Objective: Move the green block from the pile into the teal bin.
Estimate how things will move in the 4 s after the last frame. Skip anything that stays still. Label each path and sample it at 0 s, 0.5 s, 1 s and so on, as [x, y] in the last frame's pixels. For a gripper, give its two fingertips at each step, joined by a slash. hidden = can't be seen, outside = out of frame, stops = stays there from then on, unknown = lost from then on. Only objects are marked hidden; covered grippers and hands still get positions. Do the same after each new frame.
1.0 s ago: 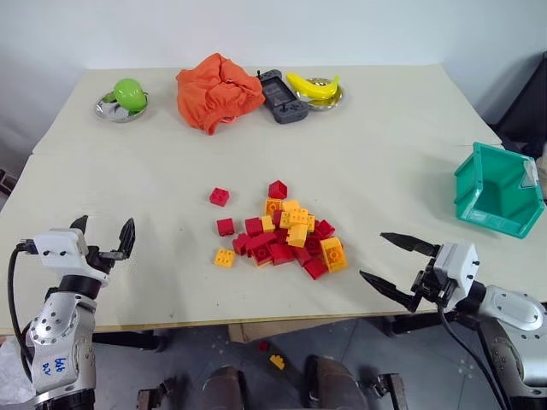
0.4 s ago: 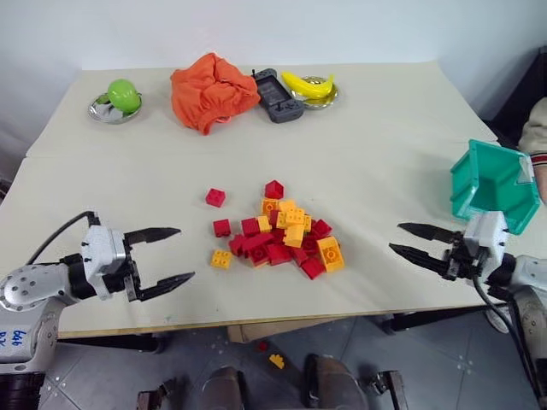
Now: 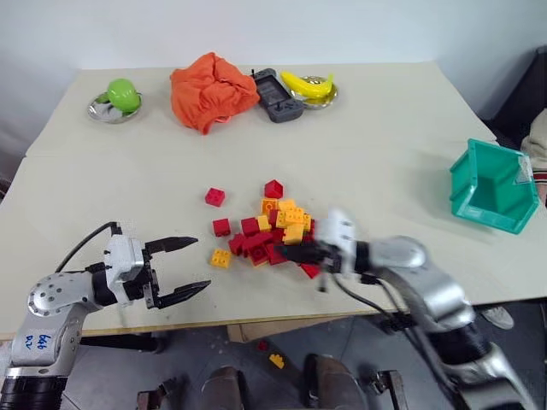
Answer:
green block: hidden [291, 227] [291, 227] [292, 227] [292, 228] [292, 228] [304, 214] [412, 187] [537, 175]
small yellow block: [294, 235] [309, 237] [311, 240] hidden [378, 222] [379, 224] [377, 224] hidden [382, 227]
stepped yellow block: [294, 218] [316, 213] [327, 209] [328, 210] [329, 210] [331, 210] hidden [335, 212] [334, 211]
large yellow block: hidden [330, 257] [332, 259] [345, 261] [342, 259] [343, 260] stops
red block: [320, 229] [324, 238] hidden [331, 244] [331, 243] hidden hidden [338, 245] [338, 244]
left gripper: [198, 240]/[211, 282] [201, 237]/[215, 278] [203, 234]/[218, 272] [199, 235]/[215, 272] [196, 234]/[212, 271] [203, 230]/[218, 268] [217, 224]/[231, 263] [258, 212]/[273, 252] [294, 205]/[310, 243]
right gripper: [277, 248]/[278, 252] [291, 194]/[292, 196] [291, 231]/[293, 233] [348, 239]/[347, 245] [354, 230]/[345, 250] [301, 218]/[285, 245] [313, 208]/[299, 226] [413, 187]/[409, 201] [526, 182]/[534, 193]

